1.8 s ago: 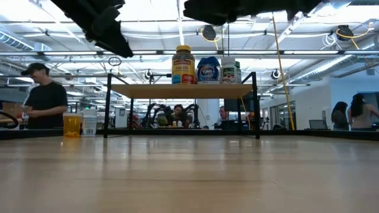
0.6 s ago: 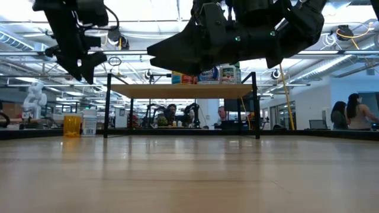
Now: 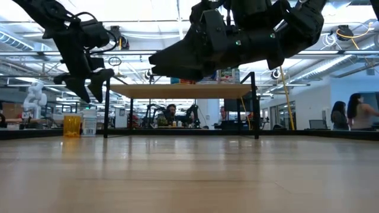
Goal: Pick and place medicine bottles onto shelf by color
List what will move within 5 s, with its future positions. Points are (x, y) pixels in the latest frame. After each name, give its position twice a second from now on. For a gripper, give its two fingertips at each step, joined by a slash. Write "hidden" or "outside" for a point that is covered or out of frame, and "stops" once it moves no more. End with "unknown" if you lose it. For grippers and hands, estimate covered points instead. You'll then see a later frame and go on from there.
amber pill bottle: (72, 124) (72, 124) (72, 124) (72, 124) (73, 123) (73, 123) (77, 116) (90, 87) (111, 65) (135, 53) (156, 69)
robot's left gripper: (89, 104)/(100, 105) (102, 98)/(111, 97) (89, 76)/(99, 76) (68, 105)/(80, 107) (64, 115)/(80, 117) (69, 117)/(80, 118) (73, 110)/(83, 110) (86, 83)/(94, 82) (99, 55)/(106, 52) (132, 50)/(138, 48) (152, 68)/(158, 68)
robot's right gripper: (150, 61)/(153, 71) (151, 65)/(154, 74) (153, 73)/(156, 81) (154, 74)/(156, 82) (155, 74)/(157, 86) (155, 72)/(156, 85) (156, 74)/(157, 87) (162, 71)/(162, 83) (177, 65)/(175, 77) (178, 67)/(176, 78) (184, 77)/(181, 87)

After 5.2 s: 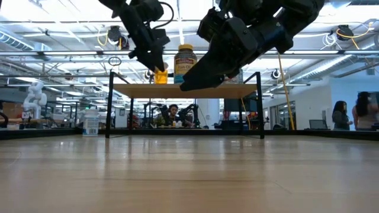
white bottle with blue label: (91, 123) (91, 123) (91, 123) (91, 123) (91, 123) (91, 123) (91, 123) (91, 123) (91, 123) (84, 122) (74, 109)
robot's left gripper: (157, 74)/(163, 73) (161, 76)/(166, 76) (159, 77)/(168, 76) (156, 69)/(166, 67) (122, 42)/(131, 39) (93, 67)/(99, 66) (86, 87)/(91, 90) (84, 102)/(92, 107) (89, 105)/(97, 108) (89, 112)/(95, 114) (71, 95)/(78, 98)
robot's right gripper: (184, 79)/(182, 89) (185, 80)/(182, 89) (185, 80)/(182, 90) (185, 80)/(183, 90) (186, 82)/(184, 91) (186, 74)/(181, 85) (192, 70)/(183, 81) (196, 76)/(185, 86) (198, 79)/(187, 89) (199, 81)/(189, 91) (176, 57)/(172, 68)

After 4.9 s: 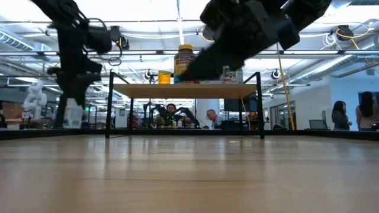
white bottle with blue label: (73, 114) (80, 93) (110, 78) (121, 78) (132, 78) (150, 56) (180, 20) (194, 5) (189, 7) (179, 10) (169, 14)
robot's left gripper: (73, 102)/(80, 104) (75, 82)/(84, 81) (102, 70)/(110, 61) (119, 75)/(128, 65) (125, 70)/(134, 59) (131, 61)/(139, 46) (156, 7)/outside outside outside (183, 2)/outside (165, 2)/outside
robot's right gripper: (189, 68)/(180, 79) (152, 24)/(156, 39) (113, 59)/(127, 63) (115, 72)/(136, 75) (129, 83)/(146, 81) (138, 69)/(146, 71) (192, 1)/(188, 13) outside/(189, 9) outside/(189, 10) (191, 9)/(187, 27) (190, 36)/(191, 50)

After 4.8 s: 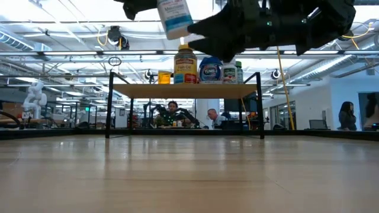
white bottle with blue label: (174, 12) (163, 17) (155, 25) (156, 44) (159, 69) (159, 73) (158, 73) (159, 73) (161, 73) (164, 74) (166, 74)
robot's left gripper: (173, 1)/outside (159, 2)/outside (155, 20)/(157, 14) (158, 36)/(159, 33) (163, 63)/(164, 61) (161, 67)/(164, 64) (142, 56)/(149, 52) (138, 72)/(150, 70) (143, 79)/(156, 78) (137, 74)/(149, 73) (122, 62)/(126, 54)
robot's right gripper: (188, 29)/(188, 45) (211, 55)/(210, 63) (238, 62)/(234, 69) (232, 49)/(229, 59) (231, 48)/(229, 58) (231, 48)/(229, 58) (231, 48)/(229, 58) (230, 45)/(227, 56) (230, 45)/(227, 56) (232, 48)/(229, 58) (215, 22)/(206, 43)

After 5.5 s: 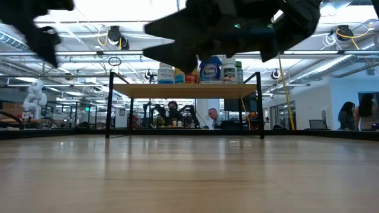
amber pill bottle: hidden hidden hidden hidden hidden hidden hidden hidden hidden (39, 130) (69, 133)
robot's left gripper: (57, 67)/(36, 42) outside outside outside outside outside outside outside outside (91, 62)/(76, 58) (99, 96)/(89, 88)
robot's right gripper: (146, 31)/(145, 54) (135, 26)/(138, 50) (133, 23)/(140, 47) (131, 15)/(139, 43) (132, 18)/(141, 44) (132, 15)/(140, 42) (132, 22)/(141, 48) (132, 23)/(141, 48) (132, 22)/(141, 48) (140, 36)/(150, 57) (154, 65)/(167, 84)

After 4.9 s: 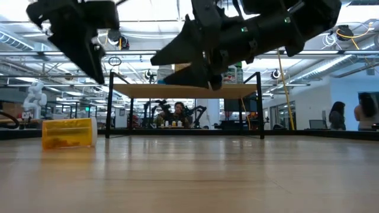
amber pill bottle: (69, 133) (69, 133) (70, 131) (70, 125) (120, 39) (136, 0) (152, 5) (156, 20) (151, 38) (150, 35) (155, 36)
robot's left gripper: (102, 84)/(94, 78) (99, 114)/(89, 101) (91, 142)/(79, 134) (96, 134)/(89, 128) (142, 44)/(136, 29) outside outside (157, 34)/(147, 17) (157, 35)/(141, 16) (156, 31)/(140, 13) (160, 36)/(149, 23)
robot's right gripper: (153, 62)/(165, 81) (153, 60)/(166, 82) (153, 62)/(167, 84) (153, 61)/(167, 83) (150, 19)/(164, 46) outside/(157, 26) outside/(150, 12) (149, 34)/(157, 45) (142, 50)/(151, 59) (140, 46)/(149, 56) (149, 56)/(165, 68)

